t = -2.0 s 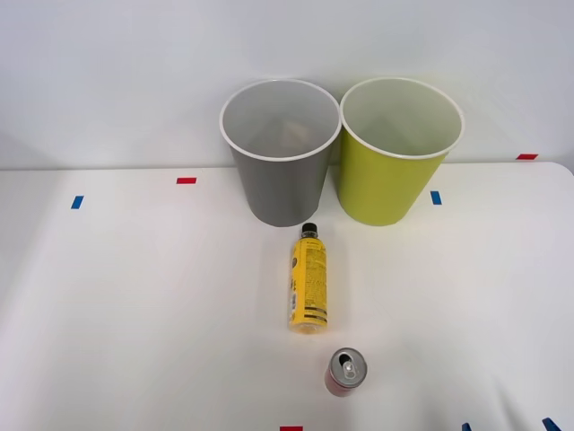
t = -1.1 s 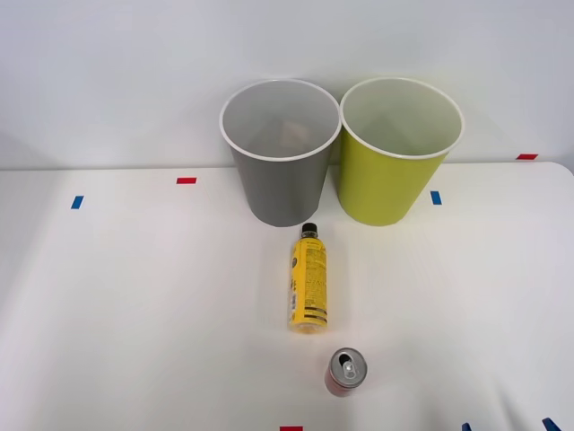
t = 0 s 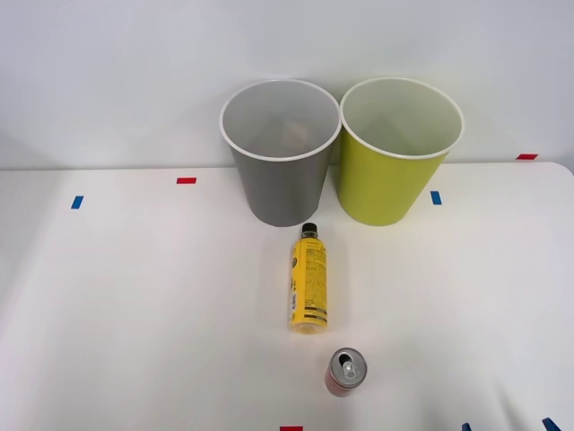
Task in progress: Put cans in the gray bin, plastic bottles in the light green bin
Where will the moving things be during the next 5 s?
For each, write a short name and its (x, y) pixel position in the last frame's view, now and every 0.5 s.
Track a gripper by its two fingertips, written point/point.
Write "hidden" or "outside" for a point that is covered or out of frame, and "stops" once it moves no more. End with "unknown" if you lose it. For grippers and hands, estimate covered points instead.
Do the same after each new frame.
robot's right gripper: (470, 429)/(544, 424) (470, 429)/(544, 424) (470, 429)/(544, 424) (470, 429)/(544, 424) (452, 429)/(522, 422) outside/(463, 395) outside/(431, 391) (361, 428)/(413, 378) (340, 411)/(389, 362) (324, 393)/(372, 347) (312, 379)/(359, 335)

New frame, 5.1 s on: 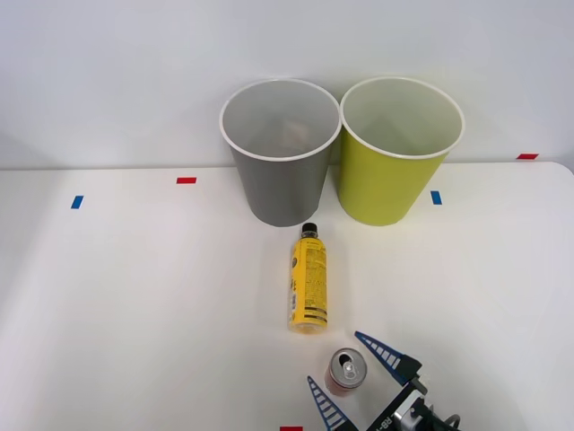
red soda can: (345, 372) (348, 369) (363, 356) (390, 321) (388, 261) (361, 197) (325, 137) (288, 76) (272, 70) (265, 125) (289, 162)
robot's right gripper: (312, 379)/(356, 337) (330, 360)/(338, 352) (347, 340)/(348, 339) (381, 312)/(382, 311) (382, 241)/(383, 240) (336, 157)/(338, 156) (306, 87)/(307, 87) (270, 37)/(271, 37) (259, 44)/(280, 39) (247, 65)/(303, 45) (319, 157)/(373, 126)

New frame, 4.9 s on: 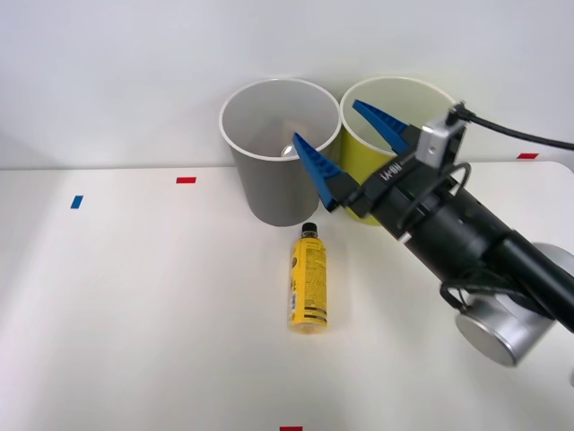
robot's right gripper: (294, 131)/(349, 101) (387, 217)/(444, 190) (451, 270)/(512, 257) (479, 292)/(540, 296) (485, 312)/(551, 323) (470, 326)/(539, 332) (440, 354)/(506, 348) (442, 389)/(517, 380) (450, 421)/(527, 418) (447, 427)/(525, 423) (447, 427)/(525, 423)

